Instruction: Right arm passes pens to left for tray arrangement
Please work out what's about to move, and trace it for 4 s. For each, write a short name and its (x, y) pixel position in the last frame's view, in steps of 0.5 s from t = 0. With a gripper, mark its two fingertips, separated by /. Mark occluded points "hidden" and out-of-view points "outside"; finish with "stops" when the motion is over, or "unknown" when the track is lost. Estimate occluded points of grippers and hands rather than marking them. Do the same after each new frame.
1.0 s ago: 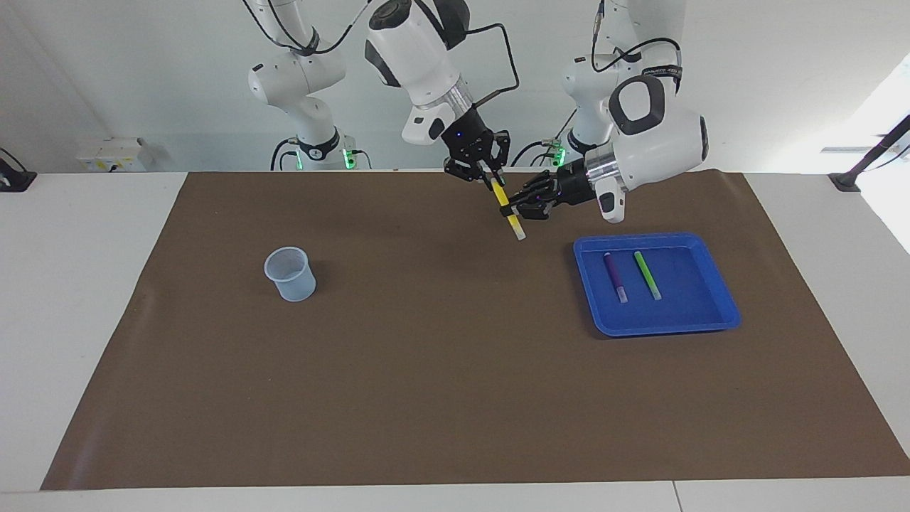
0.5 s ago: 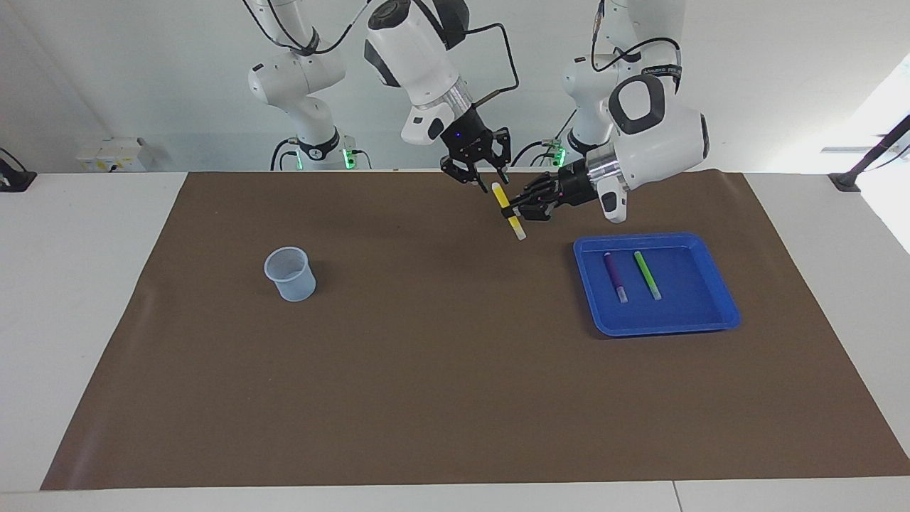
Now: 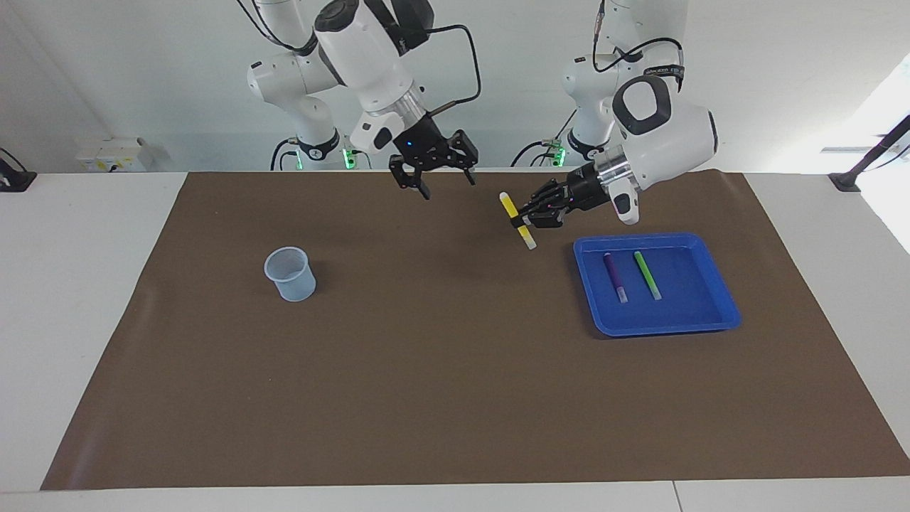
yellow pen: (518, 220) (591, 240) (657, 250) (675, 261) (673, 266) stops
robot's left gripper: (515, 225)/(515, 220) (585, 252)/(585, 247) (654, 253)/(657, 250) (675, 261)/(681, 260) (670, 266)/(677, 265) (664, 266)/(683, 264) (666, 255)/(700, 252) (667, 208)/(708, 206) (656, 171)/(702, 171)
robot's right gripper: (430, 197)/(472, 183) (313, 213)/(358, 207) (244, 219)/(291, 218) (226, 233)/(272, 234) (217, 234)/(264, 234) (203, 233)/(252, 234) (192, 221)/(241, 222) (183, 186)/(233, 189) (184, 187)/(234, 190)

